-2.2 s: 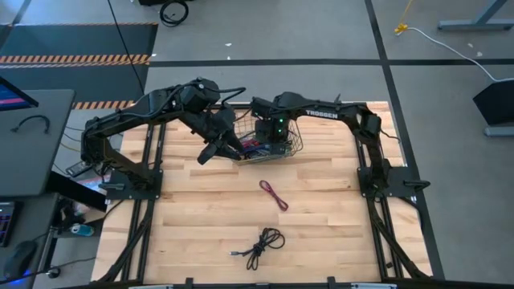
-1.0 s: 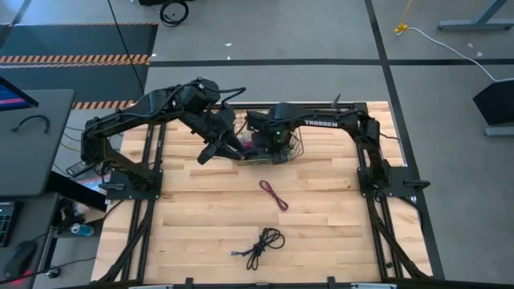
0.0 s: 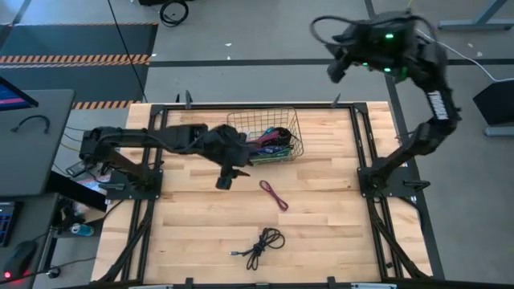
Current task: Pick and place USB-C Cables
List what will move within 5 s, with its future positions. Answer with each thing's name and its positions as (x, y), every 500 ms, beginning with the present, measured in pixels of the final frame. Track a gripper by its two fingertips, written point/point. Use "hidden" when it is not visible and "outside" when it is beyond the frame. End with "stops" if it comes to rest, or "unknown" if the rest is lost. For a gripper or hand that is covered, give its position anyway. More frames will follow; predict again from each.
maroon coiled cable: (274, 195) (274, 195) (274, 195) (274, 195) (274, 195) (274, 195) (274, 195) (274, 195) (273, 197) (279, 191) (292, 162)
robot's left gripper: (252, 166)/(250, 176) (259, 174)/(256, 183) (265, 184)/(260, 193) (276, 195)/(268, 203) (275, 197)/(267, 204) (280, 192)/(273, 199) (278, 188)/(272, 195) (275, 191)/(270, 198) (272, 194)/(269, 198) (279, 192)/(278, 193) (297, 158)/(297, 159)
robot's right gripper: (325, 47)/(332, 39) (339, 47)/(345, 40) (324, 53)/(330, 45) (317, 58)/(322, 50) (315, 61)/(319, 54) stops

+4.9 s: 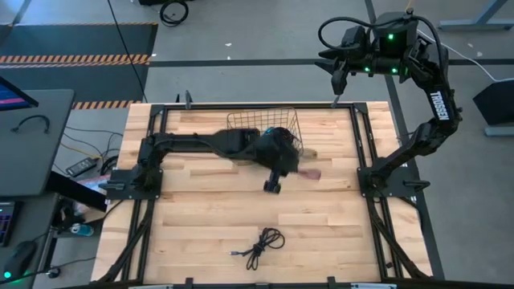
maroon coiled cable: (297, 170) (271, 127) (256, 123) (257, 132) (259, 140) (259, 142) (259, 142) (260, 145) (260, 145) (258, 146) (252, 150)
wire basket: (265, 136) (265, 136) (265, 136) (265, 136) (265, 136) (265, 136) (265, 136) (265, 136) (265, 136) (263, 136) (255, 140)
robot's left gripper: (296, 170)/(296, 171) (273, 128)/(273, 129) (252, 122)/(253, 123) (253, 135)/(254, 136) (261, 141)/(262, 142) (260, 142)/(260, 142) (260, 141)/(261, 143) (261, 145)/(261, 145) (262, 143)/(264, 149) (239, 147)/(243, 156) (226, 159)/(228, 169)

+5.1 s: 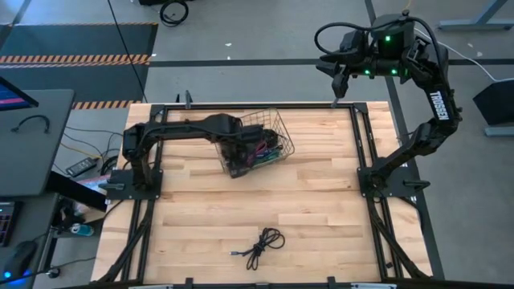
black bundled USB cable: (261, 247) (261, 247) (261, 247) (261, 247) (261, 247) (261, 247) (261, 247) (261, 248) (259, 236) (257, 207) (255, 178)
robot's left gripper: (233, 156)/(236, 166) (256, 163)/(259, 173) (242, 181)/(246, 193) (247, 194)/(252, 206) (266, 213)/(270, 225) (262, 214)/(267, 224) (259, 221)/(267, 229) (263, 231)/(272, 238) (265, 234)/(272, 240) (277, 231)/(278, 232) (271, 182)/(271, 183)

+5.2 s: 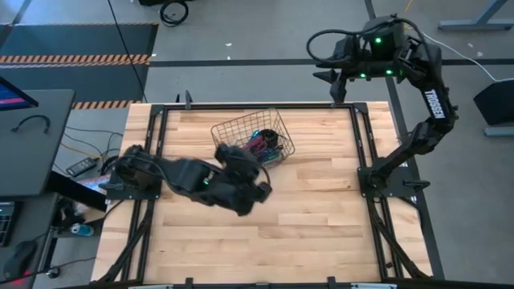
black bundled USB cable: (254, 166) (231, 133) (212, 122) (203, 115) (204, 110) (221, 118) (237, 120) (247, 103) (268, 81) (268, 90) (247, 116)
robot's left gripper: (262, 158)/(263, 159) (240, 127)/(241, 128) (213, 122)/(214, 123) (205, 116)/(206, 117) (207, 110)/(207, 111) (226, 119)/(227, 120) (244, 122)/(244, 123) (242, 118)/(246, 124) (243, 105)/(250, 116) (218, 108)/(226, 117) (217, 109)/(225, 118)
robot's right gripper: (313, 75)/(316, 67) (279, 90)/(282, 84) (231, 82)/(232, 75) (241, 90)/(241, 79) (232, 122)/(231, 110) (234, 129)/(233, 117) (245, 127)/(246, 123) (252, 113)/(252, 112) (281, 87)/(281, 86) (282, 105)/(282, 104) (255, 132)/(255, 132)

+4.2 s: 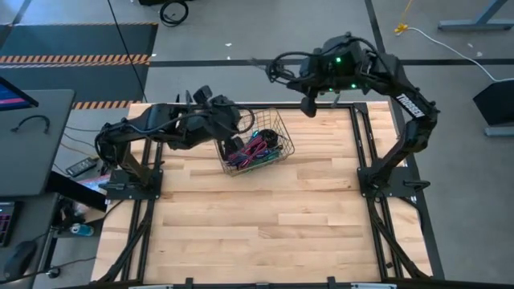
black bundled USB cable: (280, 74) (260, 100) (243, 122) (246, 123) (245, 129) (241, 135) (242, 135) (245, 135) (248, 136) (254, 135) (256, 134)
robot's left gripper: (235, 105)/(241, 115) (217, 108)/(225, 118) (217, 109)/(225, 118) (217, 109)/(225, 118) (217, 109)/(225, 118) (217, 109)/(225, 118) (217, 109)/(225, 118) (217, 109)/(225, 118) (217, 109)/(225, 118) (217, 109)/(225, 118) (219, 113)/(227, 122)
robot's right gripper: (288, 87)/(288, 86) (268, 121)/(268, 121) (253, 136)/(253, 135) (254, 136)/(255, 136) (251, 143)/(251, 142) (244, 153)/(244, 153) (245, 144)/(245, 143) (254, 149)/(255, 148) (253, 144)/(255, 141) (268, 136)/(270, 133) (287, 110)/(289, 105)

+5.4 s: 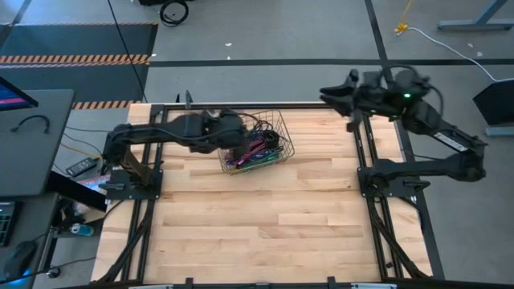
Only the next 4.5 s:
robot's left gripper: (228, 124)/(235, 132) (246, 141)/(251, 148) (245, 145)/(249, 153) (243, 148)/(247, 157) (246, 146)/(247, 149) (241, 144)/(242, 144) (256, 128)/(258, 133) (257, 128)/(262, 137) (236, 110)/(240, 116) (215, 115)/(220, 122)
robot's right gripper: (319, 96)/(319, 90) (336, 99)/(335, 93) (335, 99)/(334, 93) (337, 97)/(335, 91) (338, 94)/(336, 88) (340, 92)/(338, 86) (340, 93)/(338, 87) (334, 103)/(332, 97) (296, 116)/(297, 115) (286, 128)/(288, 124)

